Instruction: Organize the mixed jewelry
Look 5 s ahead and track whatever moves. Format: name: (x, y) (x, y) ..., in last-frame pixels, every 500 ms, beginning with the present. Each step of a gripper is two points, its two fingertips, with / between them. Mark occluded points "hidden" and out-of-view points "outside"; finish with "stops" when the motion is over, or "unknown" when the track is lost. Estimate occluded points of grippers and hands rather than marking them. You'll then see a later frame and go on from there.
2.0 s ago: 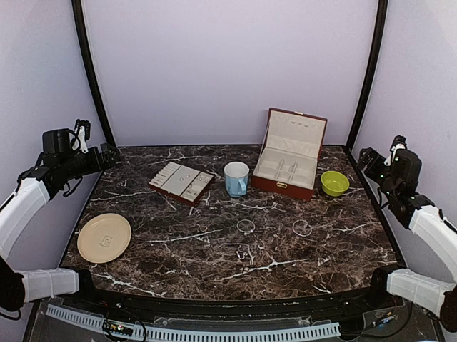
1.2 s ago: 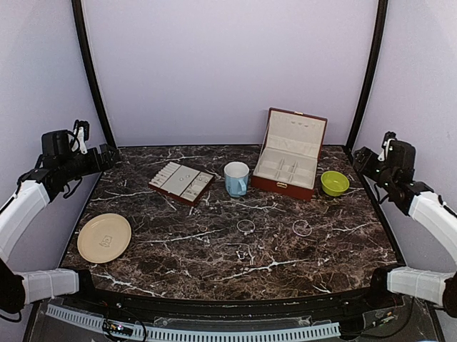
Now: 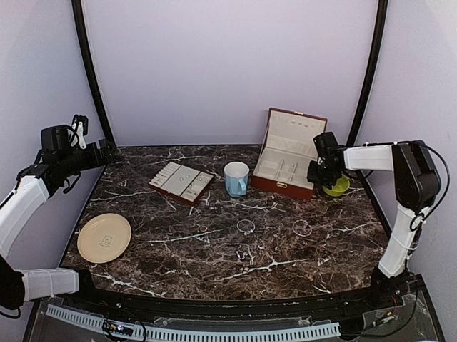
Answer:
red-brown jewelry box: (288, 155) (289, 155) (290, 158) (291, 169) (288, 175) stops
robot's right gripper: (311, 178)/(320, 180) (314, 180)/(316, 180) (317, 183)/(319, 183) (320, 193)/(322, 193) (319, 198)/(321, 198) (316, 184)/(331, 185) (311, 221)/(322, 224) (306, 230)/(314, 231) (309, 230)/(313, 231) (310, 231)/(311, 231) (311, 250)/(312, 250)

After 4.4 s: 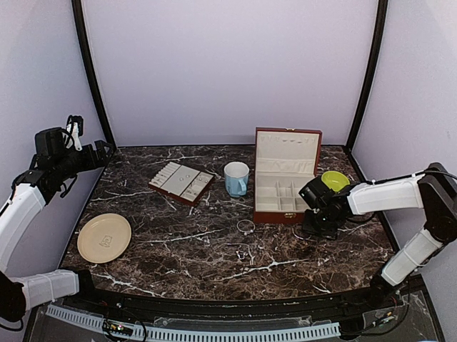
silver chain bracelet: (303, 232) (302, 233) (301, 234) (300, 235) (300, 235) (299, 236) (298, 237) (297, 238) (297, 239) stops
robot's right gripper: (310, 230)/(311, 231) (310, 246)/(311, 246) (306, 246)/(315, 244) (303, 242)/(311, 240) (301, 243)/(307, 241) (302, 244)/(307, 242) (302, 244)/(307, 242) (300, 240)/(306, 238) (300, 238)/(308, 234) (301, 236)/(307, 234) (298, 235)/(301, 233)

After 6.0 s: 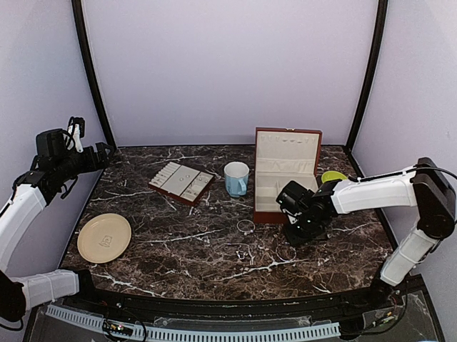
silver chain bracelet: (287, 252) (287, 252) (287, 252) (286, 245) (291, 212) (290, 184) (277, 178) (266, 177) (266, 182) (266, 189) (266, 192)
robot's right gripper: (290, 242)/(297, 239) (291, 244)/(297, 241) (292, 245)/(296, 243) (294, 244)/(295, 244) (297, 211)/(298, 211) (301, 176)/(302, 176) (283, 175)/(284, 175) (274, 174)/(275, 174) (276, 184)/(277, 184) (273, 192)/(274, 192) (268, 192)/(278, 191)

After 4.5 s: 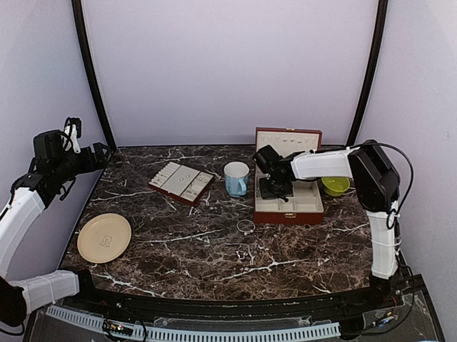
robot's right gripper: (273, 192)/(274, 192) (268, 192)/(278, 191) (268, 180)/(282, 179) (279, 170)/(302, 168) (268, 202)/(289, 199) (239, 232)/(259, 228) (227, 226)/(241, 221) (234, 226)/(243, 220) (238, 230)/(245, 224) (237, 230)/(243, 226) (236, 230)/(238, 229)

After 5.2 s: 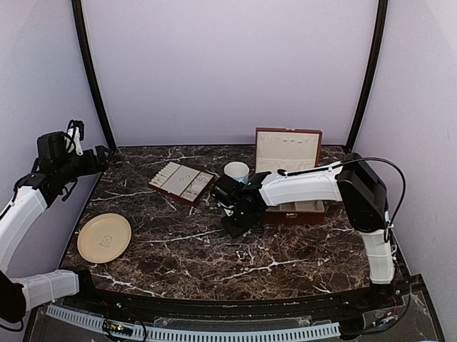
thin silver bangle: (243, 229) (241, 223) (246, 196) (284, 180) (294, 179) (300, 180) (303, 186) (303, 191) stops
robot's right gripper: (236, 230)/(237, 229) (233, 227)/(234, 227) (229, 189)/(230, 189) (273, 173)/(274, 172) (286, 175)/(287, 175) (291, 176)/(292, 176) (298, 185)/(298, 185) (297, 189)/(297, 189) (294, 190)/(301, 190) (296, 186)/(304, 186) (297, 175)/(307, 175)

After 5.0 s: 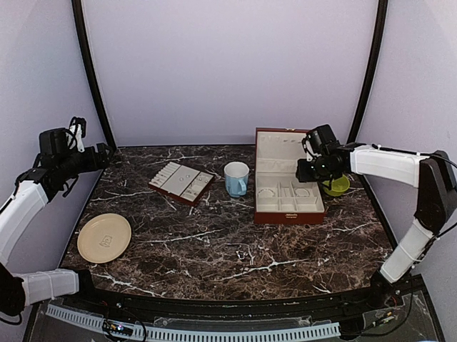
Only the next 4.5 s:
jewelry insert tray: (181, 182) (181, 182) (181, 182) (181, 182) (181, 182) (181, 182) (181, 184) (182, 190) (185, 202) (189, 215)
robot's right gripper: (296, 175)/(306, 175) (276, 179)/(289, 179) (233, 196)/(249, 195) (195, 194)/(211, 195) (192, 200)/(206, 202) (194, 198)/(208, 200) (195, 197)/(205, 198) (202, 200)/(209, 199) (210, 212)/(216, 210) (217, 221)/(222, 217)

